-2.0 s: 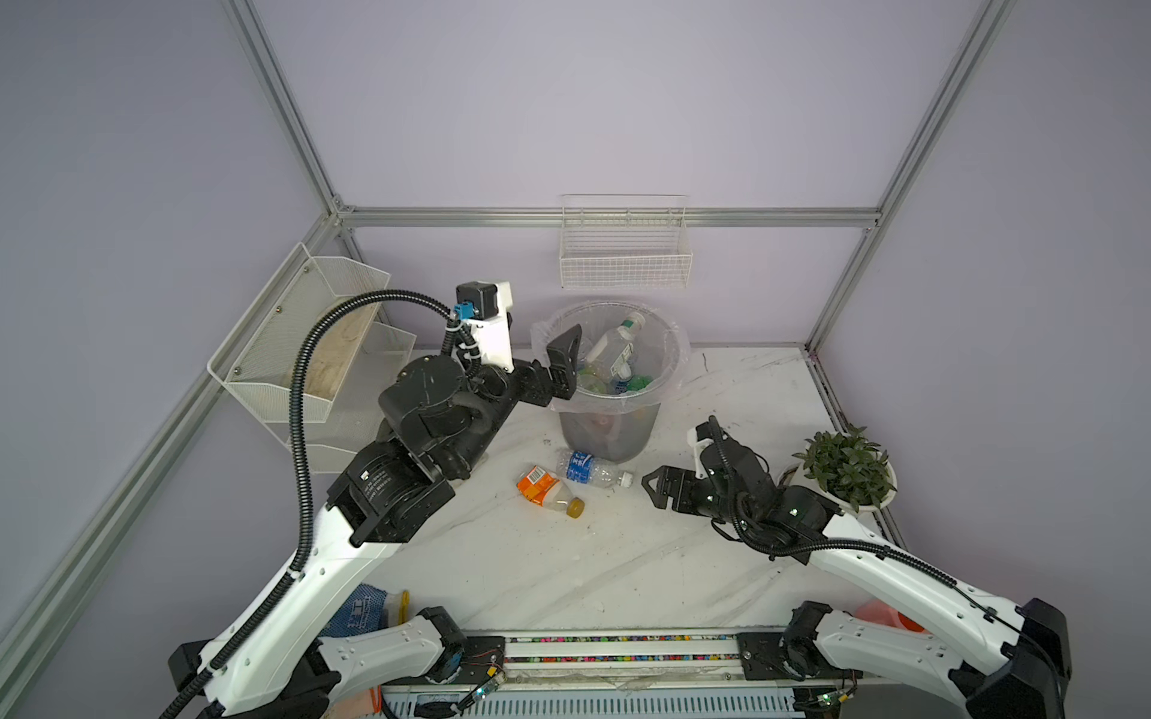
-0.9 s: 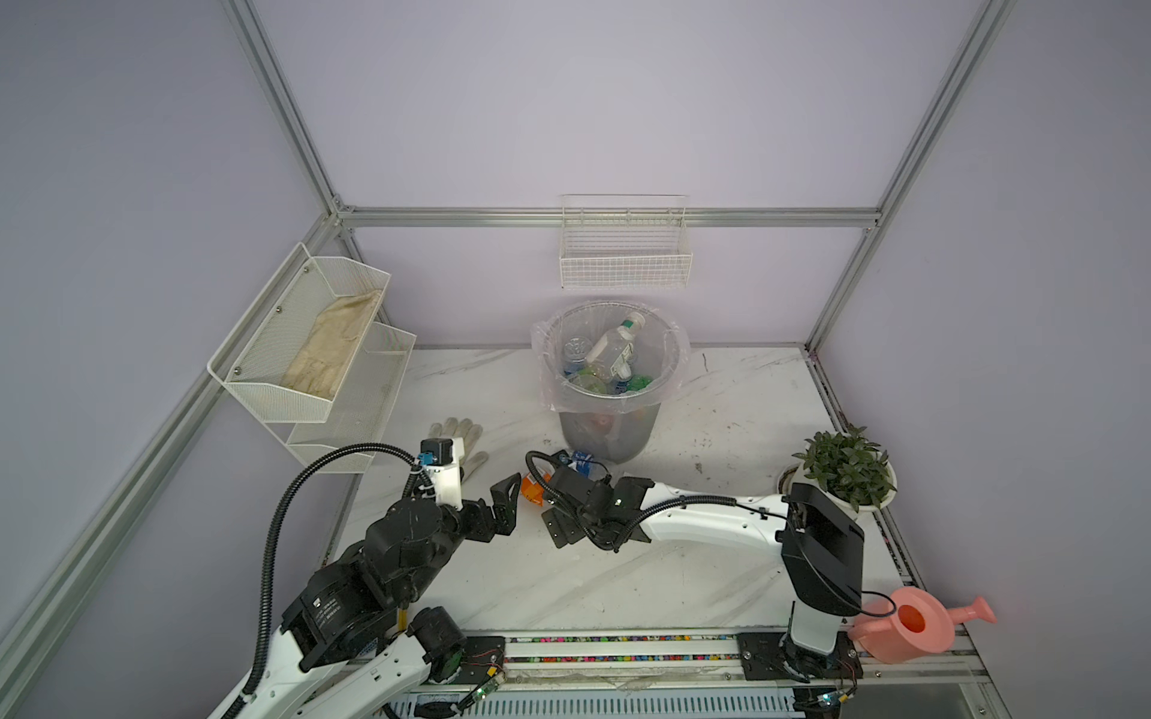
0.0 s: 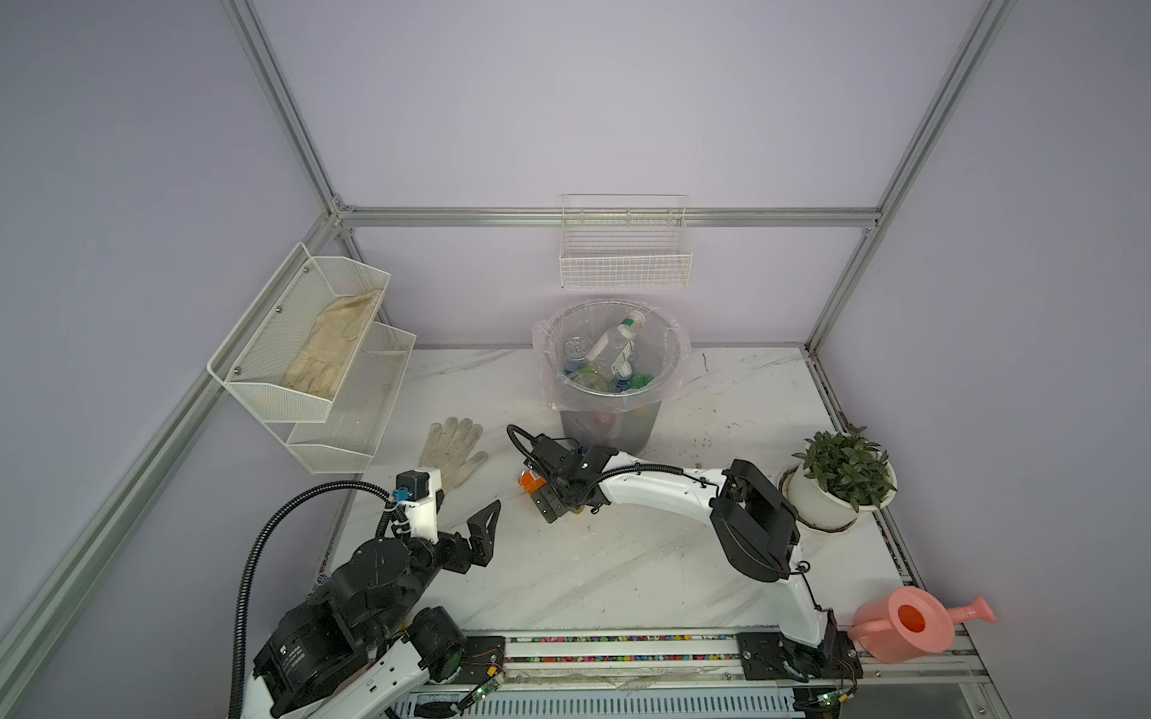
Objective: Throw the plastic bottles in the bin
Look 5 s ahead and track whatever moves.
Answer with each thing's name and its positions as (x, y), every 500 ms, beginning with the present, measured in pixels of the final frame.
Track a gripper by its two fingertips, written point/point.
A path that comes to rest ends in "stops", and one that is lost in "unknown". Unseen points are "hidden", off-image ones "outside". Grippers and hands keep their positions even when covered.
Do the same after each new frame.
orange-label plastic bottle: (549, 491) (541, 492) (533, 492) (523, 450) (544, 389) (611, 331) (659, 303) hidden (642, 356) stops
robot's left gripper: (447, 493)/(501, 503) (449, 493)/(502, 503) (448, 493)/(502, 503) (448, 493)/(502, 503) (448, 493)/(502, 503) (449, 493)/(503, 502) (449, 493)/(503, 503) (449, 493)/(503, 503) (458, 491)/(512, 501) (507, 491)/(556, 499) (523, 470)/(567, 468)
robot's right gripper: (544, 504)/(579, 478) (546, 510)/(567, 493) (542, 514)/(560, 500) (521, 473)/(542, 459) (537, 416)/(562, 402) (597, 367)/(627, 358) (639, 338)/(670, 335) (612, 341)/(664, 336) (639, 344)/(693, 341) (657, 414)/(706, 410) (647, 459)/(690, 461)

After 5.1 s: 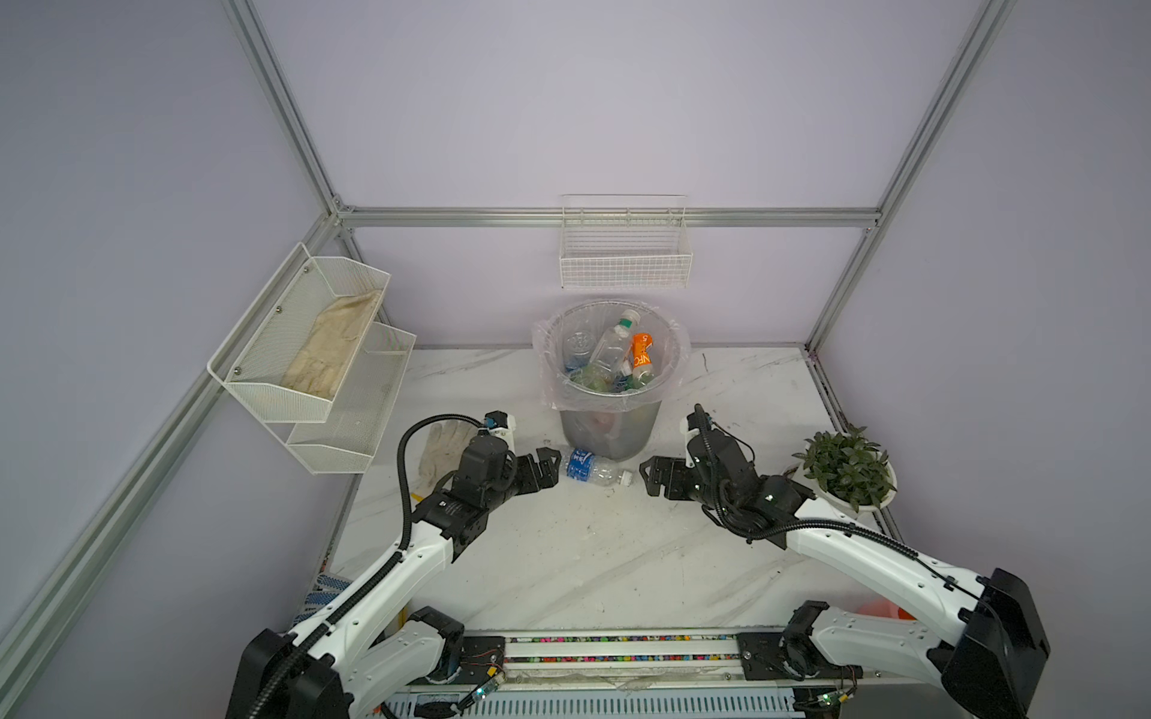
blue-label plastic bottle: (592, 469) (591, 469) (590, 469) (588, 467) (570, 467) (561, 475) (567, 469) (544, 453) (522, 437) (502, 421) (475, 377)
robot's left gripper: (518, 463)/(559, 455) (530, 468)/(560, 451) (537, 477)/(563, 461) (541, 475)/(567, 460) (538, 479)/(565, 464) (542, 478)/(572, 464) (550, 479)/(582, 469) (542, 476)/(566, 471) (520, 444)/(545, 439) (497, 434)/(523, 430) (472, 386)/(501, 385)
robot's right gripper: (642, 467)/(682, 470) (647, 478)/(666, 483) (634, 478)/(647, 482) (624, 471)/(632, 474) (588, 500)/(596, 499) (605, 493)/(617, 493) (613, 487)/(627, 486) (618, 483)/(632, 483) (626, 476)/(642, 476) (636, 463)/(668, 463) (645, 459)/(684, 460)

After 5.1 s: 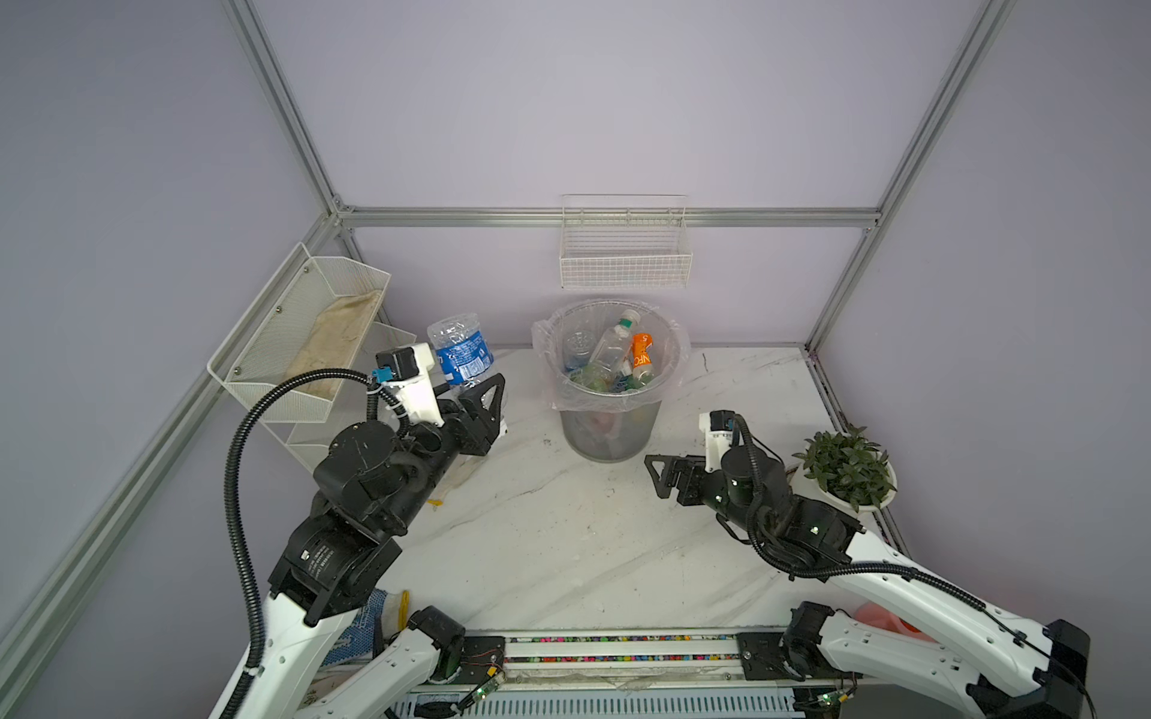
blue-label plastic bottle: (469, 368) (500, 350) (530, 331) (579, 300) (614, 345) (611, 366) stops
robot's left gripper: (473, 377)/(502, 377) (491, 351)/(520, 354) (526, 340)/(554, 345) (572, 311)/(600, 317) (573, 306)/(628, 318) (501, 325)/(564, 337) (484, 384)/(544, 393) (468, 414)/(527, 421) (452, 429)/(510, 430) (445, 449)/(500, 448) (429, 469)/(481, 463)
robot's right gripper: (646, 459)/(685, 460) (657, 454)/(696, 457) (662, 452)/(703, 455) (666, 449)/(708, 452) (675, 447)/(716, 451) (674, 447)/(715, 451) (670, 448)/(713, 451) (690, 435)/(739, 436) (728, 435)/(778, 448) (732, 444)/(785, 457) (733, 463)/(784, 475)

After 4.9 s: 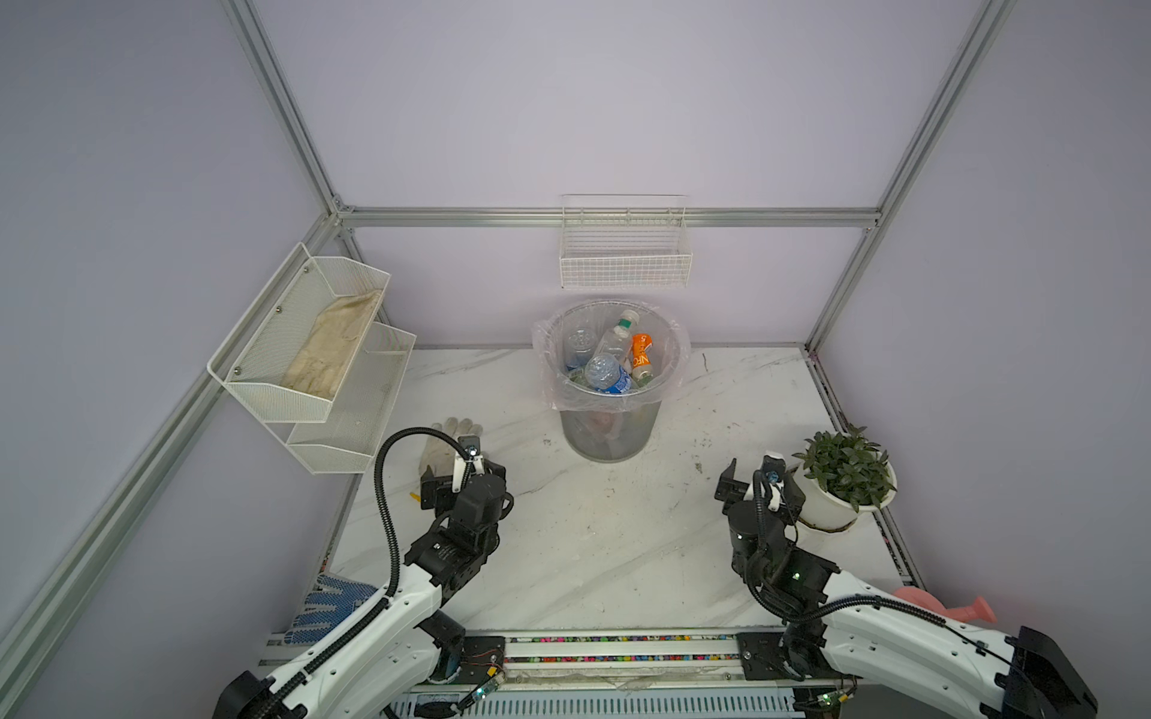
robot's left gripper: (431, 467)/(483, 461) (430, 481)/(480, 474) (421, 489)/(471, 476) (420, 484)/(470, 469) (416, 480)/(466, 463) (413, 475)/(462, 457) (416, 468)/(464, 452) (417, 459)/(465, 442) (415, 455)/(463, 438) (420, 457)/(468, 442) (441, 451)/(489, 447)
robot's right gripper: (734, 461)/(785, 473) (737, 460)/(788, 474) (753, 457)/(802, 474) (750, 451)/(801, 468) (753, 446)/(800, 461) (753, 442)/(799, 455) (758, 436)/(803, 450) (758, 432)/(802, 445) (746, 443)/(788, 451) (721, 445)/(766, 447) (723, 442)/(767, 444)

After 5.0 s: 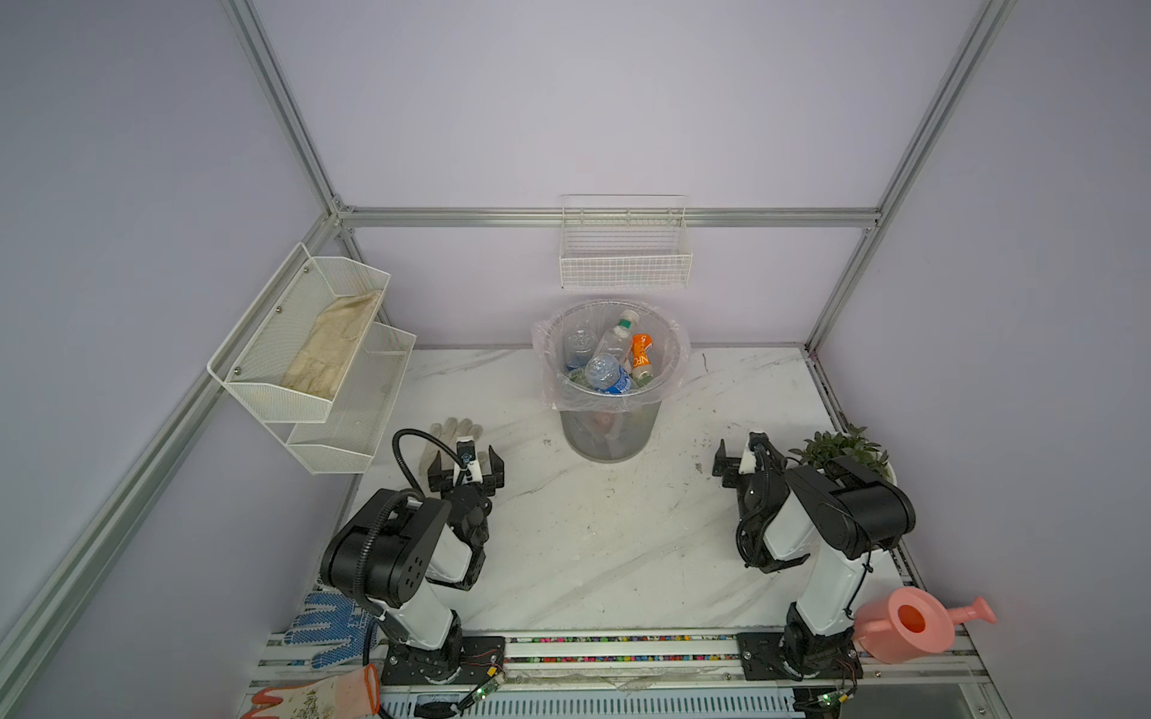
robot's right gripper: (723, 442)/(767, 444) (733, 408)/(777, 416) (738, 412)/(782, 421) (729, 412)/(773, 417) stops

